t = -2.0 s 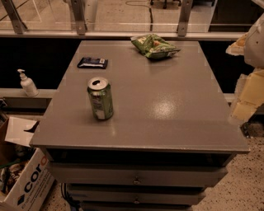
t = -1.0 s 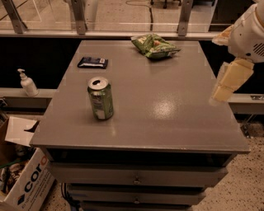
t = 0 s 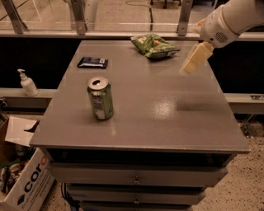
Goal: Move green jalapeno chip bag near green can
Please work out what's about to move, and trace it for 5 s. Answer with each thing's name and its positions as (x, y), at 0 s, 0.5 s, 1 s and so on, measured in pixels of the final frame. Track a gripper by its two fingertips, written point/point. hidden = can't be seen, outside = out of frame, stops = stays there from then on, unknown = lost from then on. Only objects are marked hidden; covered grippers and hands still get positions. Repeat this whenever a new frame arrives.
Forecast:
robot gripper: (183, 73)/(193, 28) (178, 74)/(189, 30) (170, 71)/(184, 33) (161, 67)/(179, 35) (153, 62)/(172, 36) (150, 60)/(167, 40) (149, 58)/(165, 40) (153, 53)/(163, 42) (162, 49)/(164, 45) stops

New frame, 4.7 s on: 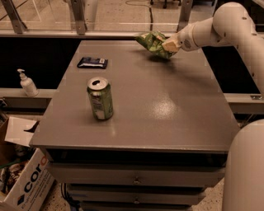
green jalapeno chip bag: (156, 45) (153, 49) (151, 61) (150, 75) (149, 88) (147, 99) (143, 106) (137, 110) (132, 112) (130, 113) (130, 112)
robot gripper: (162, 45)/(164, 42) (162, 49)/(164, 46) (163, 60)/(165, 56) (164, 73)/(166, 69) (166, 86)/(167, 81) (165, 97)/(166, 91) (160, 102)/(161, 97) (155, 106)/(156, 100) (150, 107)/(151, 101) (147, 107)/(148, 101) (146, 107)/(146, 101)

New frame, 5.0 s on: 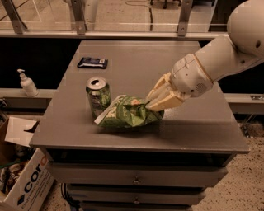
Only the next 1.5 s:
green jalapeno chip bag: (130, 112) (131, 113) (133, 115) (134, 115)
robot gripper: (146, 107)/(146, 101) (159, 103)/(158, 81) (171, 100)/(170, 61) (180, 98)/(178, 48)

